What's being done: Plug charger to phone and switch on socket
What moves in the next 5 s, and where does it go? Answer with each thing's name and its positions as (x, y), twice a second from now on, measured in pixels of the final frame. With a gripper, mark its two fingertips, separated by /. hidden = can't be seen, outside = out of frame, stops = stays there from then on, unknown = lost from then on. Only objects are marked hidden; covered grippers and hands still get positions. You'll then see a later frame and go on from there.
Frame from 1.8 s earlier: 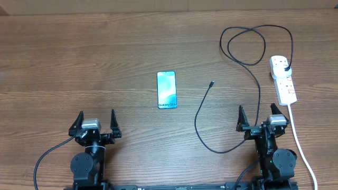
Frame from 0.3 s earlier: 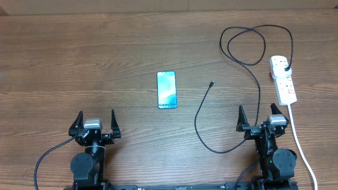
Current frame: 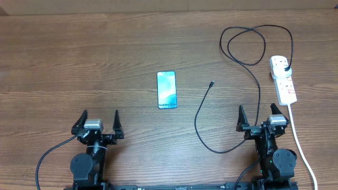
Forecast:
robot's left gripper: (87, 111)/(116, 111) (95, 104)/(116, 110) (89, 103)/(113, 113) (89, 78)/(120, 85) (109, 59)/(135, 60) (127, 59)/(158, 59) (142, 60)/(170, 61) (153, 75)/(179, 72) (158, 75)/(183, 72) (158, 81)/(182, 76) (157, 86)/(179, 82)

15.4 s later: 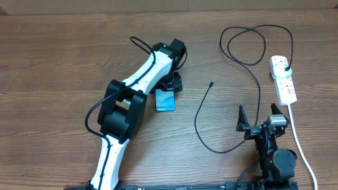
blue-screen smartphone: (165, 92) (171, 89) (176, 85) (180, 80) (183, 75) (182, 72) (180, 71) (177, 70) (174, 68) stops
robot's left gripper: (156, 92)/(173, 90) (162, 96)/(179, 90) (171, 90)/(183, 77) (180, 83)/(186, 66) (182, 80)/(186, 62) (182, 79)/(186, 61) (182, 80)/(186, 61) (179, 79)/(183, 60) (172, 75)/(174, 55) stops

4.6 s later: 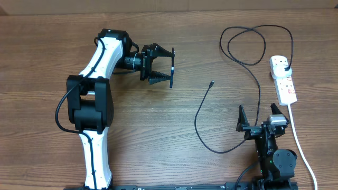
robot's right gripper: (242, 106)/(272, 104) (242, 106)/(272, 104) (242, 106)/(272, 104) (242, 106)/(272, 104) (242, 106)/(272, 104) (242, 106)/(272, 104) (242, 106)/(272, 104) (223, 117)/(249, 103) (217, 131)/(240, 106) (222, 108)/(245, 90) (212, 109)/(225, 99)

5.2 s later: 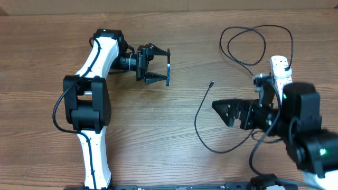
robot's right gripper: (214, 105)/(235, 103) (174, 93)/(204, 87) (159, 73)/(183, 70) (158, 78)/(179, 76) (163, 73)/(179, 73) (165, 72)/(176, 72) (165, 72)/(176, 72) (165, 72)/(175, 72) (165, 71)/(174, 71) stops

